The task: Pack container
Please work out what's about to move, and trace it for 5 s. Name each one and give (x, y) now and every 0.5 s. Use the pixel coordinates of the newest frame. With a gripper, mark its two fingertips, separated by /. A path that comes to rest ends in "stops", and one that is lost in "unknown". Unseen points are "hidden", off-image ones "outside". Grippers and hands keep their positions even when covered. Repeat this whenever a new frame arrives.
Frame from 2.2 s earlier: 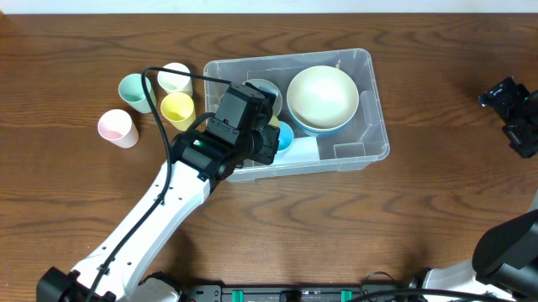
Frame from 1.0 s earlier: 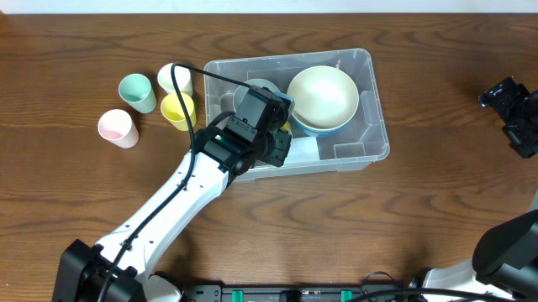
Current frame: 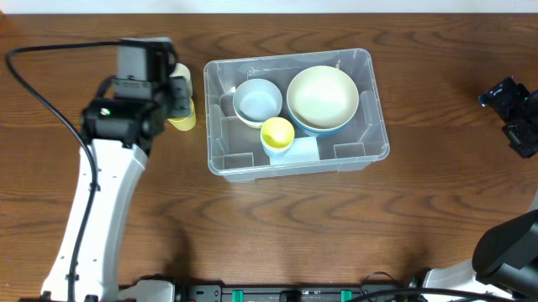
pink cup: hidden (118, 128) (119, 129) (114, 128) (123, 127) (193, 127) (263, 126) hidden hidden hidden (279, 133)
robot's left gripper: (155, 90)/(175, 89) (124, 110)/(143, 104) (130, 128)/(148, 123) (138, 133)/(138, 132) (123, 113)/(124, 113) (233, 101)/(234, 101) (282, 127)/(282, 127) (276, 128)/(277, 128) (277, 129)/(277, 130) (276, 132)/(286, 136) (264, 126)/(278, 132)

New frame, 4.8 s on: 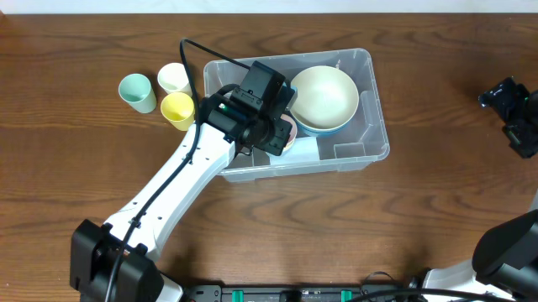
yellow cup: (178, 111) (178, 111) (178, 111) (178, 111) (178, 111) (178, 114) (176, 124) (183, 121) (211, 114) (234, 125) (232, 128)
robot's left gripper: (272, 129)/(285, 136) (232, 119)/(247, 122) (148, 97)/(170, 92) (146, 113)/(165, 105) (149, 117)/(167, 108) (157, 124)/(168, 118) (163, 127)/(163, 127) (152, 112)/(153, 112) (203, 111)/(204, 111) (218, 124)/(219, 124) (215, 125)/(216, 125)

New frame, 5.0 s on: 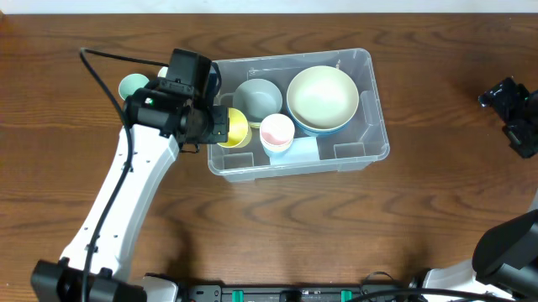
yellow cup: (232, 128) (234, 134) (235, 141) (236, 146) stops
robot's left gripper: (215, 125)/(216, 125) (218, 133)/(219, 133) (221, 140)/(221, 140) (223, 143)/(224, 143) (221, 145)/(226, 145) (219, 142)/(227, 143) (179, 76)/(211, 78) (95, 62)/(126, 53) (99, 95)/(121, 79) (119, 108)/(136, 94) (125, 108)/(137, 97)

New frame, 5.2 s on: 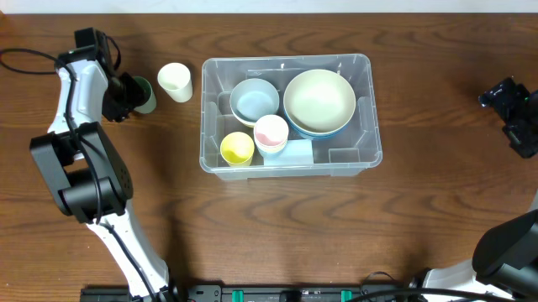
mint green cup: (139, 95) (145, 104) (161, 100) (201, 108) (222, 117) (224, 136) (230, 147) (232, 143) (233, 144) stops
robot's left gripper: (130, 114)/(141, 105) (137, 116)/(137, 116) (132, 70)/(133, 69) (208, 96)/(209, 96) (205, 119)/(206, 119) (211, 137)/(212, 137) (215, 146)/(216, 146) (218, 142)/(219, 142) (219, 143)/(220, 143) (211, 141)/(228, 144) (166, 76)/(194, 74)

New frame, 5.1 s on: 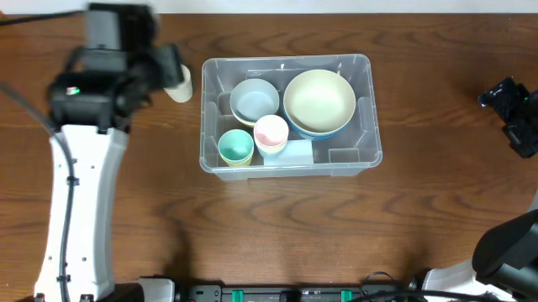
robot's left gripper: (140, 56)/(170, 51) (133, 51)/(155, 39) (149, 85)/(167, 71) (157, 105)/(172, 94) (164, 108)/(173, 102) (156, 89)/(165, 82) (157, 92)/(166, 86) (163, 94)/(168, 90) (170, 91)/(171, 90) (169, 97)/(170, 96) (146, 68)/(147, 68)

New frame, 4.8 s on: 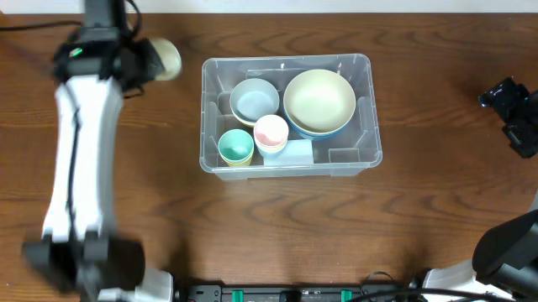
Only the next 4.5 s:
white cup: (161, 60) (214, 100) (231, 132) (238, 140) (239, 139) (238, 144) stops
robot's left gripper: (140, 62)/(141, 62) (197, 100)/(198, 100) (216, 132)/(217, 132) (221, 136)/(222, 136) (223, 130)/(224, 131) (213, 131)/(231, 134) (202, 128)/(225, 131) (152, 135)/(203, 138) (112, 181)/(171, 184) (24, 170)/(104, 165)

